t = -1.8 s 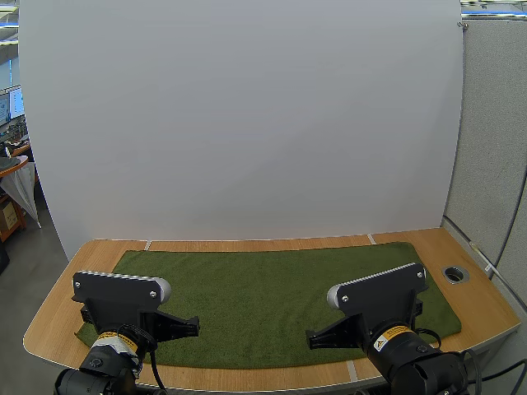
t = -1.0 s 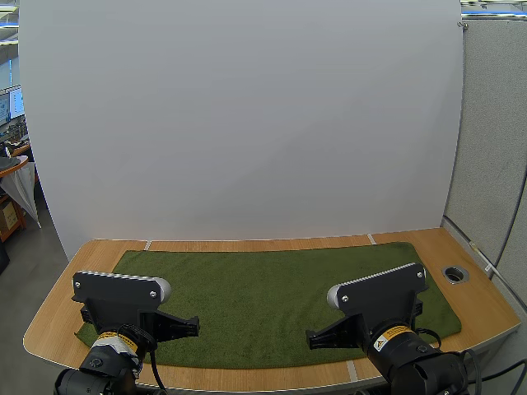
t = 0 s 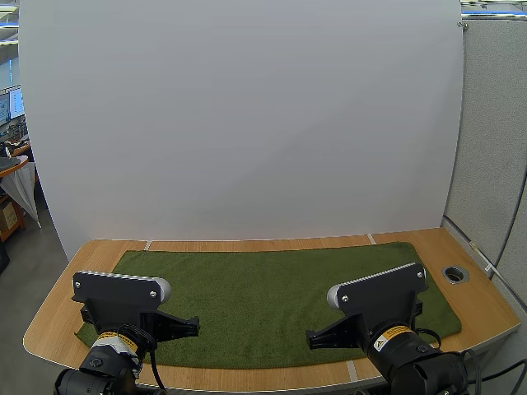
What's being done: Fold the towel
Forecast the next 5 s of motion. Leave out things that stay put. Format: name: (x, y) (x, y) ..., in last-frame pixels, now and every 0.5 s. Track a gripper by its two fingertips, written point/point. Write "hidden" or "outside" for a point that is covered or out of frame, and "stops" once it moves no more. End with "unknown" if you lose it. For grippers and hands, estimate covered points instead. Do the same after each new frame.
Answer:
robot's right gripper: (348, 305)/(348, 305) (348, 305)/(348, 305) (348, 305)/(348, 305) (348, 305)/(348, 305) (351, 276)/(351, 276) (370, 235)/(370, 235) (412, 249)/(412, 249) (412, 248)/(435, 252) (393, 237)/(445, 250) (407, 222)/(460, 233) (415, 203)/(459, 215)

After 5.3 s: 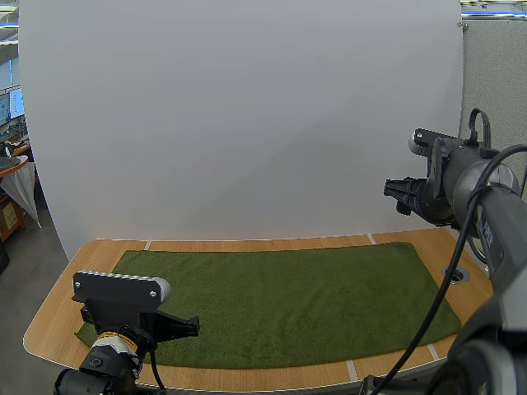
robot's right gripper: (413, 205)/(455, 216) (410, 212)/(448, 211) (413, 218)/(442, 217) (411, 232)/(435, 229) (406, 238)/(429, 237) (400, 244)/(422, 244) (399, 245)/(421, 246) (395, 245)/(416, 248) (394, 245)/(415, 247) (394, 245)/(415, 248) (398, 244)/(412, 246)

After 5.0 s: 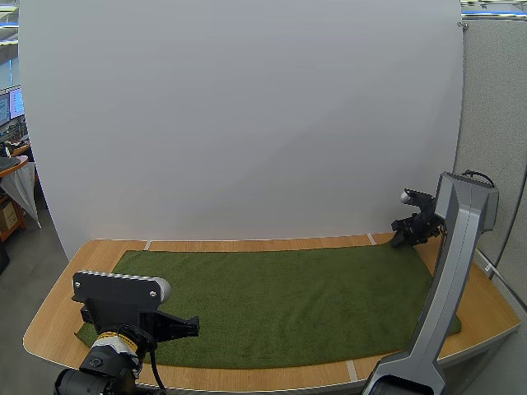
green towel: (268, 303) (268, 303) (269, 303) (269, 303) (269, 303) (264, 303) (255, 302) (246, 300) (236, 299) (224, 298) (207, 300)
robot's right gripper: (398, 244)/(412, 246) (401, 243)/(415, 245) (407, 243)/(412, 243) (410, 243)/(410, 243) (399, 239)/(399, 239) (384, 232)/(384, 232) (366, 209)/(367, 209) (335, 191)/(336, 191) (296, 181)/(296, 181) (230, 184)/(230, 184) (176, 195)/(177, 195)

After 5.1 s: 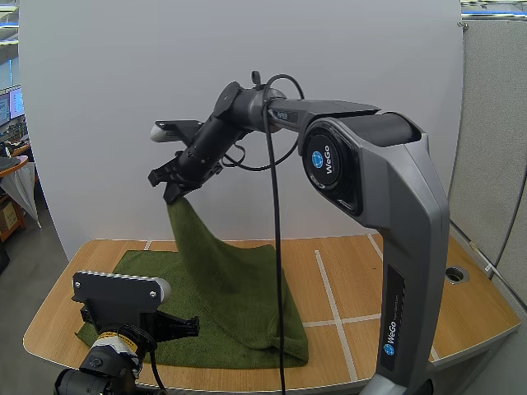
green towel: (203, 300) (200, 301) (196, 302) (193, 304) (191, 306) stops
robot's right gripper: (169, 198)/(170, 198) (161, 192)/(161, 192) (148, 205)/(149, 205) (131, 221)/(131, 221) (131, 234)/(132, 234) (122, 239)/(123, 239) (124, 246)/(124, 246) (112, 252)/(134, 241) (102, 219)/(127, 205) (146, 170)/(146, 170) (191, 162)/(191, 162)

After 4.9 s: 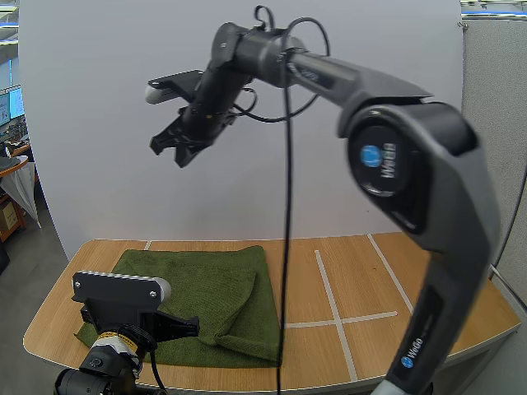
robot's left gripper: (153, 291)/(153, 291) (151, 279)/(151, 279) (125, 224)/(125, 224) (119, 229)/(119, 229) (187, 236)/(187, 236) (221, 227)/(223, 228) (251, 249)/(272, 265) (244, 255)/(264, 273) (247, 260)/(266, 278) (247, 265)/(266, 282) (252, 271)/(260, 278)
robot's right gripper: (182, 161)/(182, 161) (230, 162)/(230, 162) (279, 178)/(279, 178) (307, 158)/(307, 158) (321, 193)/(321, 193) (335, 223)/(335, 223) (342, 239)/(342, 239) (349, 237)/(349, 237) (351, 236)/(351, 236) stops

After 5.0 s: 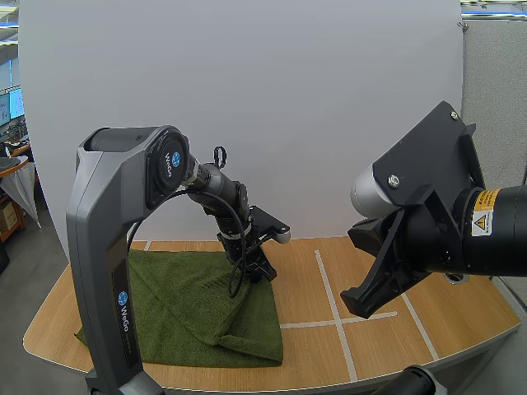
robot's left gripper: (252, 271)/(260, 278) (254, 262)/(254, 262) (219, 262)/(220, 263) (168, 261)/(169, 261) (118, 273)/(119, 274) (96, 294)/(96, 294) (90, 297)/(91, 298) (87, 288)/(88, 288) (89, 302)/(90, 302) (89, 308)/(90, 309) (79, 298)/(98, 316)
robot's right gripper: (353, 235)/(353, 235) (353, 235)/(353, 235) (353, 235)/(353, 235) (350, 236)/(350, 236) (342, 239)/(342, 239) stops

